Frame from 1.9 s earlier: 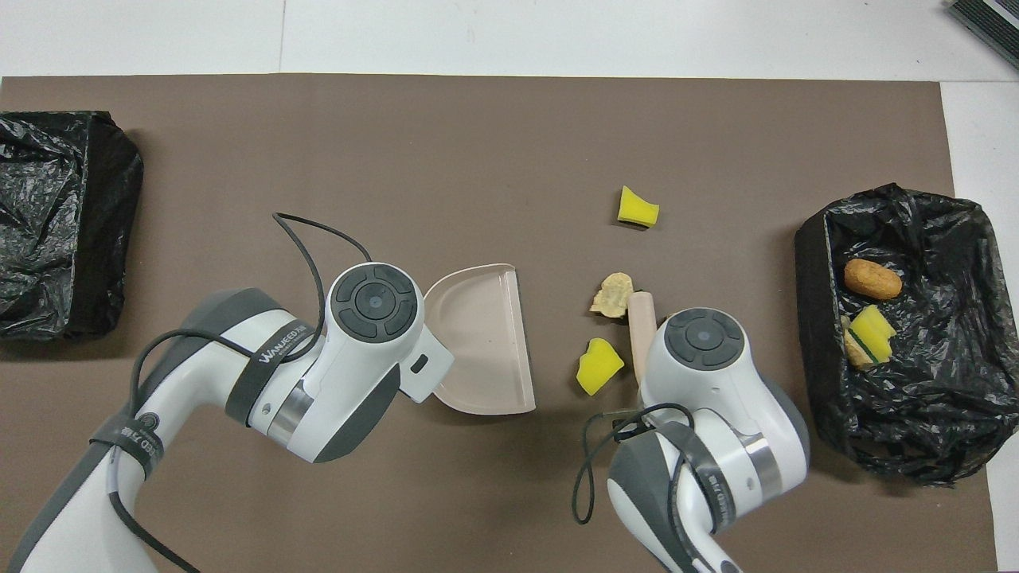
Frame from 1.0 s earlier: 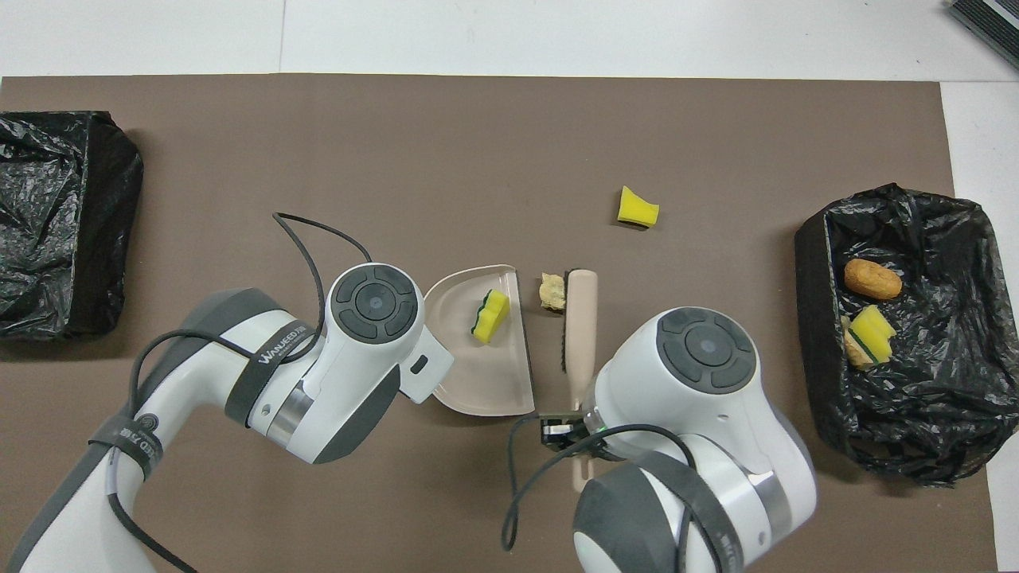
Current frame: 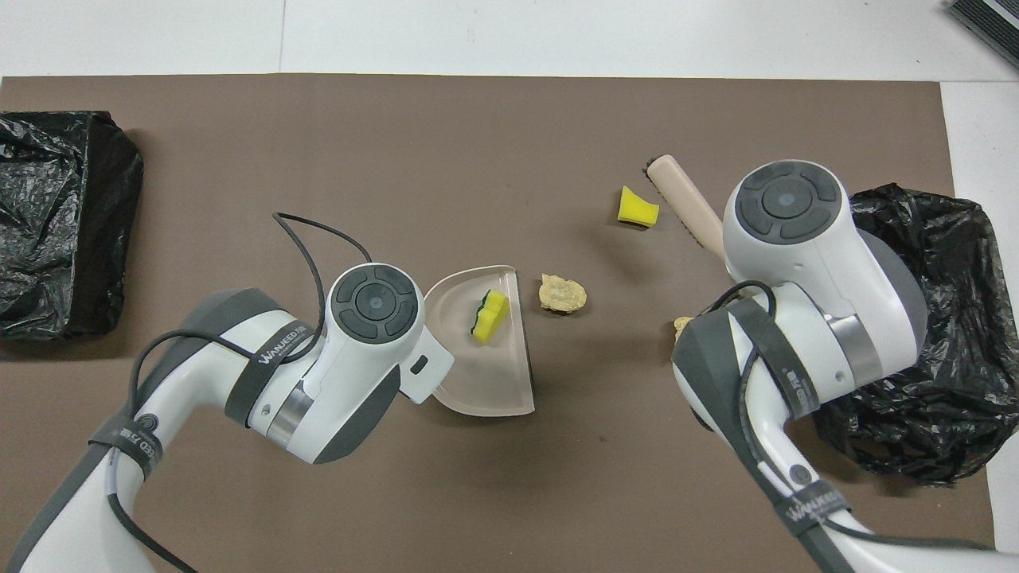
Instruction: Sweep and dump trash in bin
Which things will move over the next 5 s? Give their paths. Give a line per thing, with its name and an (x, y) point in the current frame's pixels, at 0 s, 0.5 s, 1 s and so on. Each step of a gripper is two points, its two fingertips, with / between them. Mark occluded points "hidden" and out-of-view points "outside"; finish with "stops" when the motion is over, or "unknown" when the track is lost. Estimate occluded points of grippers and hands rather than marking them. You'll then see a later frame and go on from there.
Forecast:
beige dustpan: (459, 342) (459, 342) (459, 342) (465, 346) (470, 347) (473, 343) (479, 340) (483, 339) (484, 341) (494, 344) (502, 353)
beige hand brush: (720, 242) (726, 212) (653, 315) (650, 322) (644, 331) (612, 364) (560, 403) (560, 410) (637, 401) (748, 374) (742, 384)
yellow-green sponge piece: (490, 315) (490, 315) (490, 315) (498, 319) (503, 319) (492, 314) (469, 317) (468, 320) (471, 322) (482, 325) (490, 332)
yellow-green sponge wedge: (639, 207) (639, 207) (593, 253) (593, 253) (594, 254) (580, 270) (547, 300) (539, 309) (543, 308) (558, 311) (566, 320)
croissant piece: (562, 294) (562, 294) (562, 294) (556, 303) (553, 309) (539, 315) (508, 330) (504, 337) (520, 344) (540, 349) (545, 359)
robot's left gripper: (380, 361)/(378, 340) (380, 362)/(378, 341) (380, 362)/(378, 341) (391, 366)/(389, 345) (394, 366)/(392, 345) (397, 363)/(395, 342) (404, 359)/(401, 338) (408, 359)/(406, 338) (408, 359)/(406, 338) (427, 363)/(426, 342) (427, 365)/(426, 344)
robot's right gripper: (783, 249)/(769, 261) (754, 288)/(741, 300) (698, 360)/(685, 371) (666, 396)/(652, 406) (684, 373)/(669, 381) (634, 418)/(619, 424) (580, 469)/(564, 473) (593, 487)/(576, 490) (725, 452)/(707, 457) (824, 428)/(805, 432) (768, 450)/(751, 453)

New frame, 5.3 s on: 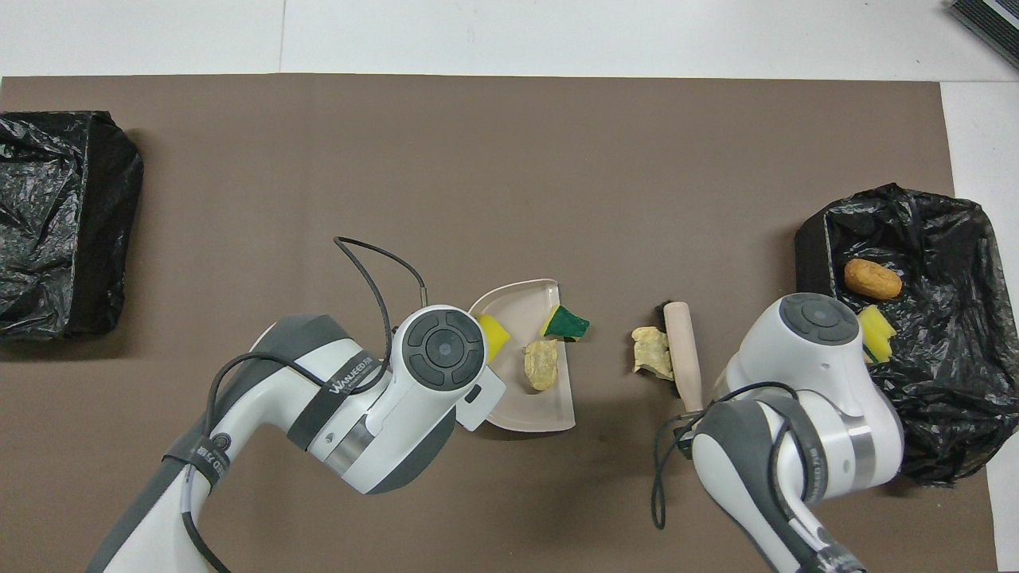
beige dustpan: (500, 358) (498, 361) (498, 361) (498, 361) (498, 361) (498, 361) (498, 361) (494, 357) (476, 343) (450, 320) (343, 275)
beige hand brush: (693, 401) (595, 403) (586, 397) (652, 381) (650, 391) (577, 407) (566, 410) (567, 415) (588, 412) (629, 396) (616, 406)
yellow-green sponge piece: (489, 336) (487, 337) (484, 334) (485, 337) (484, 337) (484, 337) (483, 337) (479, 335) (463, 324) (436, 303) (327, 264)
yellow-green sponge wedge: (565, 325) (523, 309) (516, 312) (517, 312) (517, 312) (515, 313) (513, 314) (509, 310) (495, 295) (472, 272) (361, 225)
croissant piece: (541, 364) (520, 369) (508, 366) (513, 368) (513, 368) (508, 369) (507, 369) (503, 367) (489, 355) (462, 333) (352, 290)
croissant piece: (653, 352) (558, 355) (544, 354) (575, 348) (568, 351) (541, 352) (537, 353) (534, 352) (522, 340) (499, 319) (391, 271)
robot's left gripper: (423, 376)/(422, 355) (422, 380)/(421, 359) (422, 380)/(420, 359) (421, 381)/(419, 360) (420, 380)/(419, 360) (420, 380)/(418, 359) (419, 380)/(418, 359) (419, 379)/(417, 358) (407, 365)/(406, 344) (381, 335)/(381, 315) (263, 298)/(261, 277)
robot's right gripper: (702, 457)/(686, 460) (589, 471)/(573, 472) (597, 459)/(580, 461) (696, 449)/(677, 452) (684, 449)/(667, 453) (591, 467)/(575, 469) (580, 478)/(563, 480) (589, 480)/(572, 483) (596, 485)/(578, 489) (662, 463)/(642, 465) (649, 471)/(629, 472)

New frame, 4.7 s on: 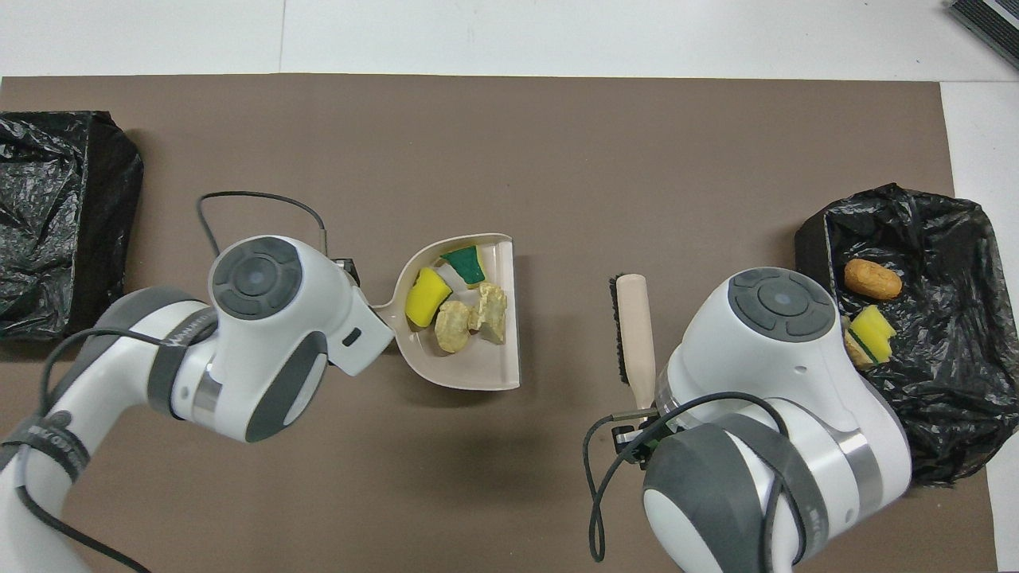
beige dustpan: (441, 312) (291, 256) (183, 223) (65, 222) hidden hidden hidden hidden (19, 191) (111, 216) (276, 230)
beige hand brush: (643, 390) (601, 415) (532, 449) (504, 449) (491, 444) (494, 443) (497, 448) stops
yellow-green sponge piece: (427, 296) (274, 248) (169, 222) hidden hidden hidden hidden (3, 223) hidden hidden hidden
yellow-green sponge wedge: (463, 264) (307, 203) (199, 170) hidden hidden hidden hidden (19, 199) hidden hidden hidden
croissant piece: (452, 325) (299, 272) (197, 245) hidden hidden hidden hidden (38, 263) hidden hidden hidden
croissant piece: (490, 312) (338, 250) (232, 215) hidden hidden hidden (59, 213) (59, 213) hidden hidden hidden
robot's left gripper: (360, 326)/(360, 305) (213, 290)/(209, 269) (37, 274)/(29, 251) outside outside outside outside outside outside (86, 221)/(93, 198) (277, 269)/(270, 248)
robot's right gripper: (667, 460)/(647, 462) (624, 488)/(604, 490) (526, 537)/(506, 537) (501, 516)/(482, 516) (514, 519)/(496, 521) (510, 507)/(492, 508) (515, 509)/(497, 510) (534, 500)/(477, 503) (564, 414)/(501, 412) (661, 328)/(596, 324) (758, 272)/(690, 273)

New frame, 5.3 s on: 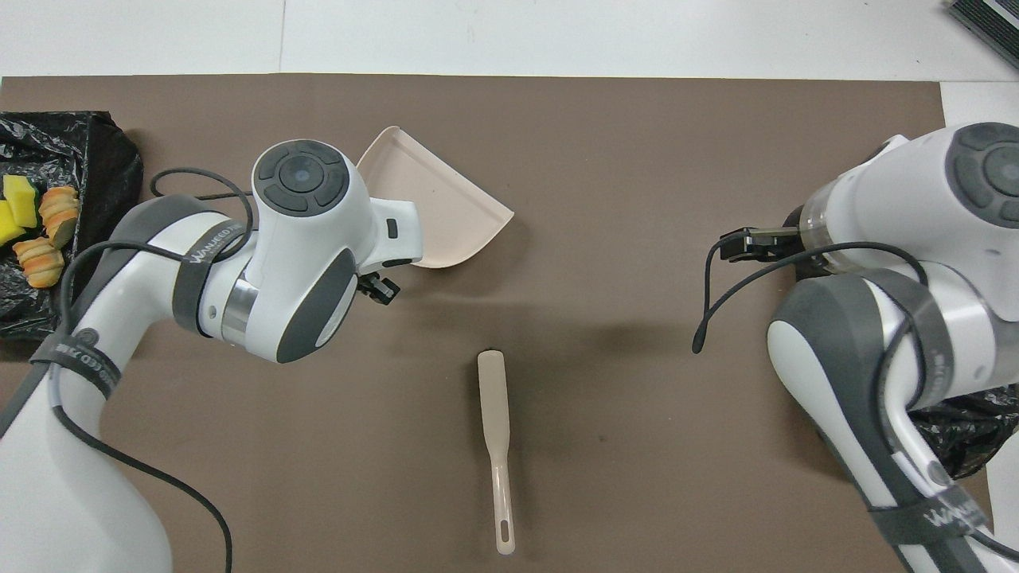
beige dustpan: (419, 210) (448, 212) (464, 221) (483, 218) stops
robot's left gripper: (364, 285)/(347, 272) (436, 293)/(416, 289) (460, 297)/(440, 294) (499, 280)/(479, 281) (500, 270)/(471, 273) (455, 231)/(393, 230) (263, 239)/(194, 230) (85, 228)/(3, 212) (45, 239)/outside (59, 274)/outside (69, 292)/outside
robot's right gripper: (811, 252)/(737, 252) (972, 266)/(877, 268) outside/(998, 312) outside/(987, 307) outside/(935, 304) outside/(933, 303) (1009, 310)/(913, 309) stops

